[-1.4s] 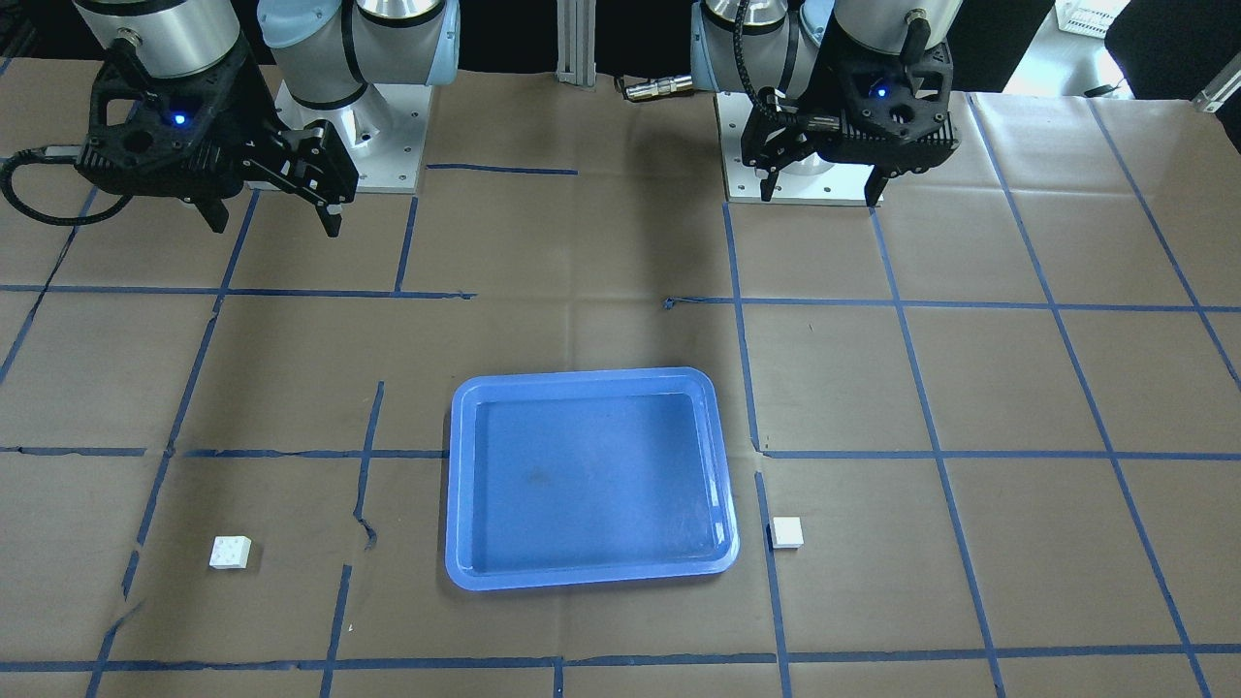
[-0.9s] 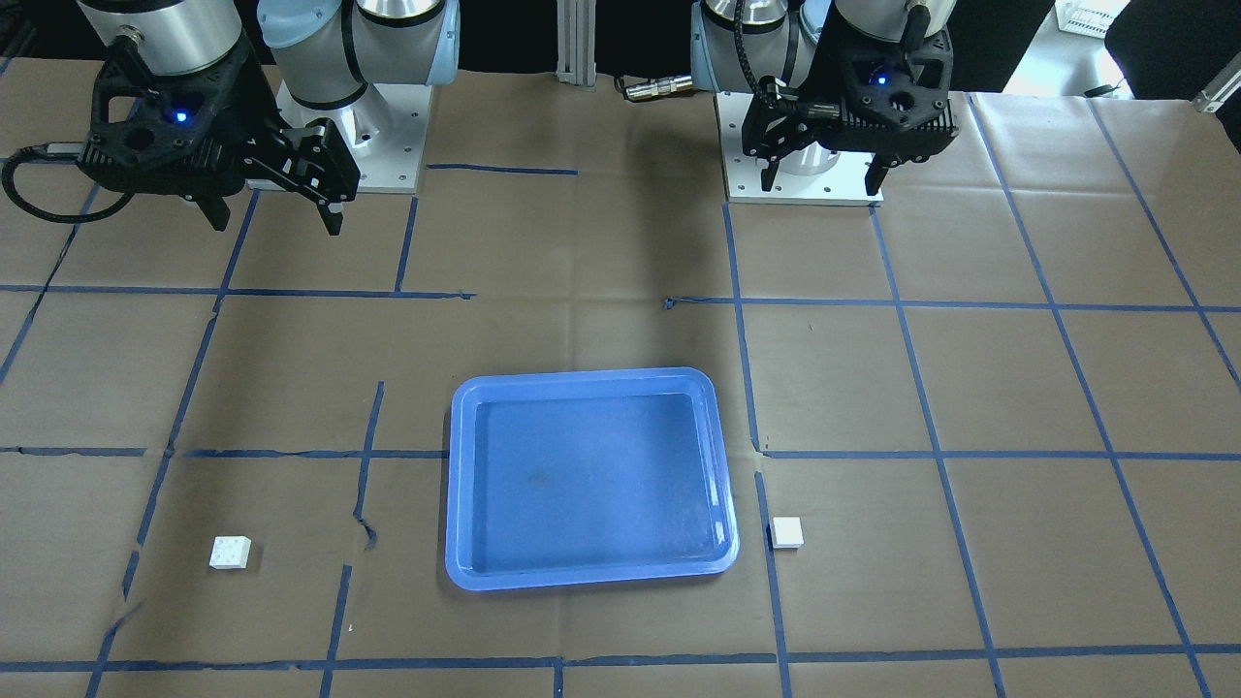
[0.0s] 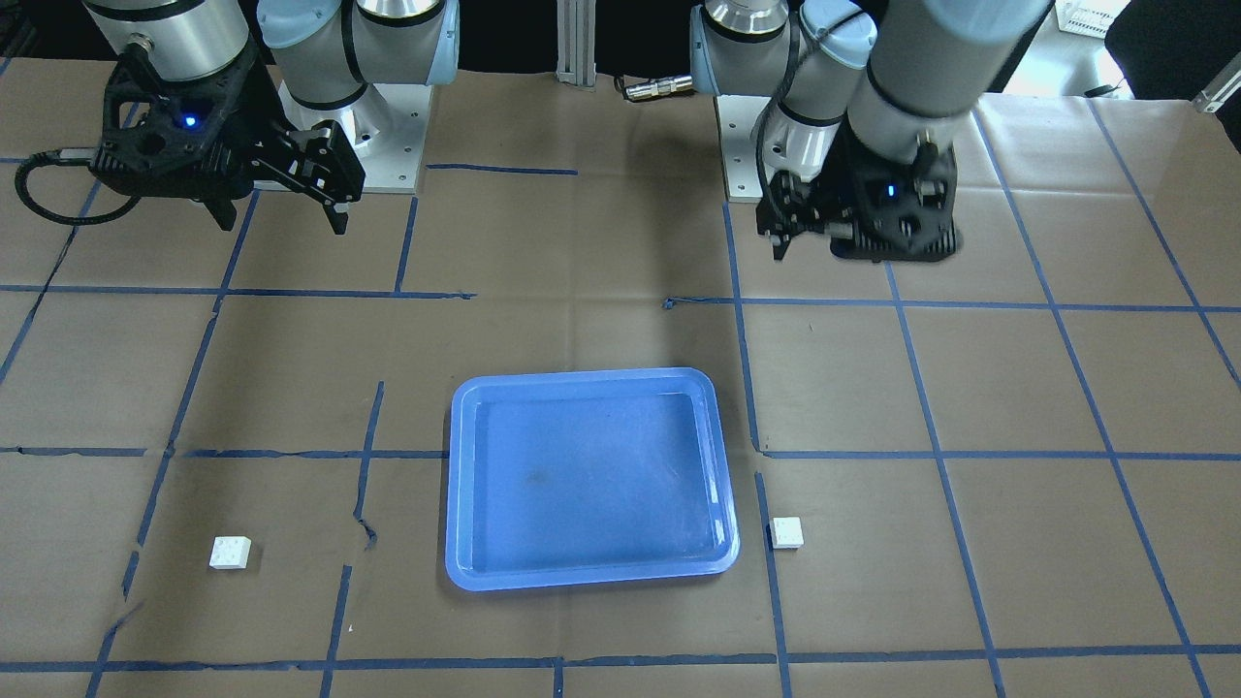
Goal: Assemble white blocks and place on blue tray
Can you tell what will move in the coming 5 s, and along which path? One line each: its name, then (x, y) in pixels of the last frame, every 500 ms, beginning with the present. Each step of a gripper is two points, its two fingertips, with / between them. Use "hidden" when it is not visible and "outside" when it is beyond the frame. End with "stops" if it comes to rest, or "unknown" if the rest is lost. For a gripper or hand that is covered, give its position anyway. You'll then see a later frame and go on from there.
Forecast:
white block: (785, 531) (785, 531) (785, 531) (785, 531) (737, 509) (685, 486) (649, 473) (626, 469) (611, 467) stops
robot's left gripper: (871, 302)/(785, 300) (850, 493)/(774, 492) (828, 530)/(757, 529) (815, 534)/(764, 533) (806, 538)/(778, 537) (719, 508)/(692, 497) (637, 475)/(623, 453) (627, 480)/(621, 455) (610, 476)/(606, 451) (604, 485)/(599, 449) (618, 485)/(607, 421)
robot's right gripper: (339, 224)/(237, 221) (336, 222)/(231, 236) (286, 244)/(191, 296) (199, 312)/(139, 397) (119, 425)/(74, 527) (131, 490)/(102, 584) (196, 487)/(180, 568) (221, 498)/(206, 575) (231, 506)/(217, 579) (237, 525)/(230, 562) (226, 534)/(219, 563)

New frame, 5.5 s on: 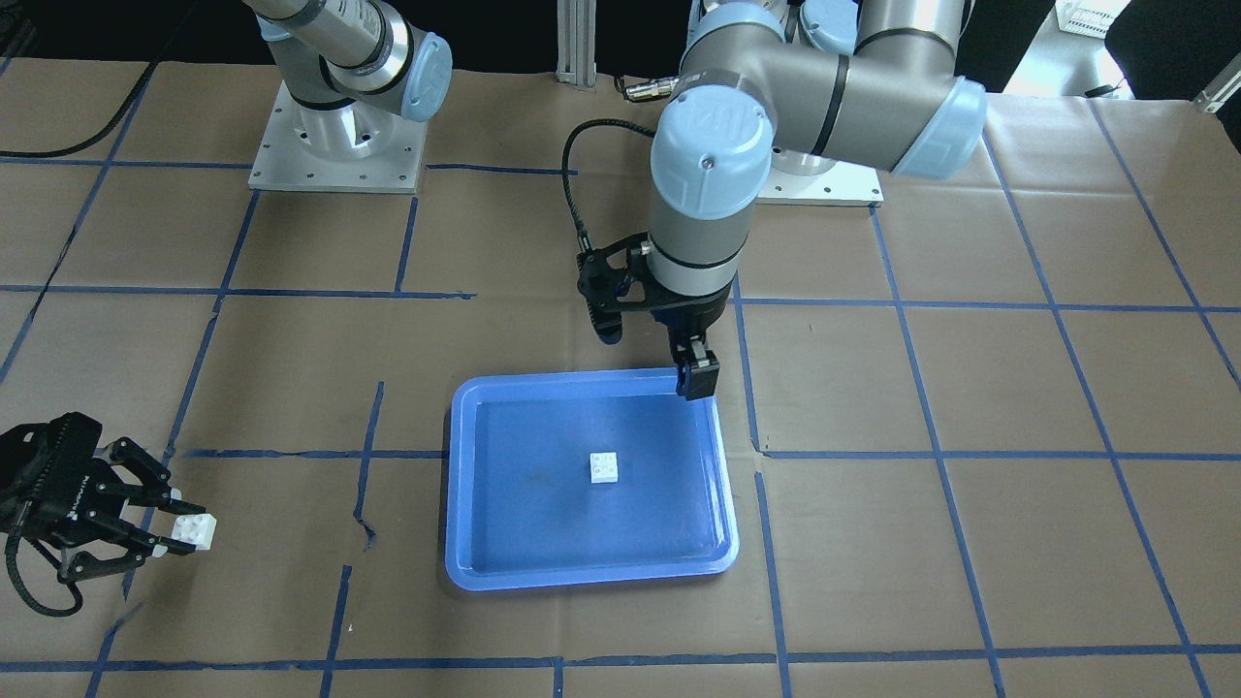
white block: (192, 531) (292, 501) (392, 472) (478, 452) (524, 461) (562, 467) (571, 466) (579, 466) stops
robot's left gripper: (685, 392)/(665, 323) (763, 279)/(725, 210) (799, 249)/(723, 203) (816, 205)/(724, 195) (833, 211)/(739, 210) (857, 220)/(764, 221) (875, 223)/(782, 227) (875, 224)/(783, 227) (873, 224)/(781, 227) (860, 229)/(768, 226) (868, 224)/(776, 220)
robot's right gripper: (205, 515)/(197, 546) (299, 452)/(292, 482) (427, 433)/(422, 461) (533, 440)/(527, 467) (564, 452)/(559, 477) (567, 457)/(563, 482) (586, 457)/(582, 482) (587, 456)/(584, 481) (587, 454)/(584, 479) stops

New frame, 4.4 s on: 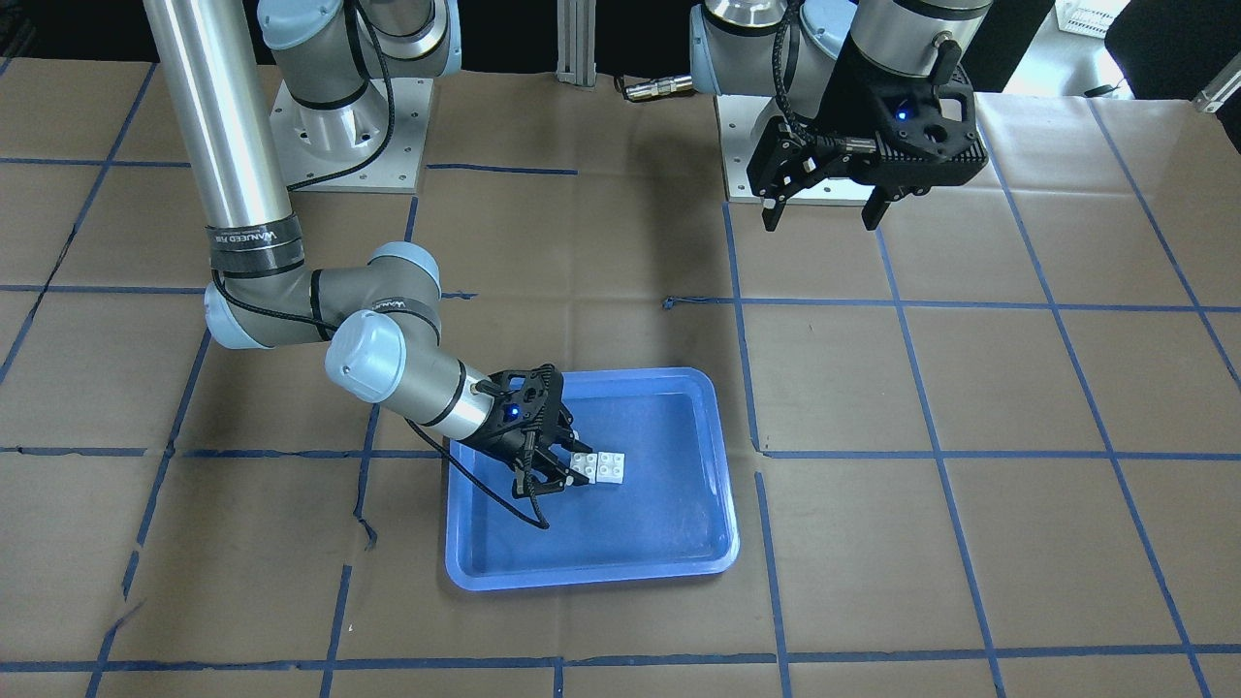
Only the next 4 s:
robot's right gripper: (587, 453)/(584, 479) (589, 446)/(584, 485) (580, 440)/(567, 504) (532, 455)/(495, 520) (448, 440)/(384, 494) (373, 382)/(283, 405) (360, 297)/(263, 298) (364, 271)/(264, 272) (356, 273)/(255, 273)

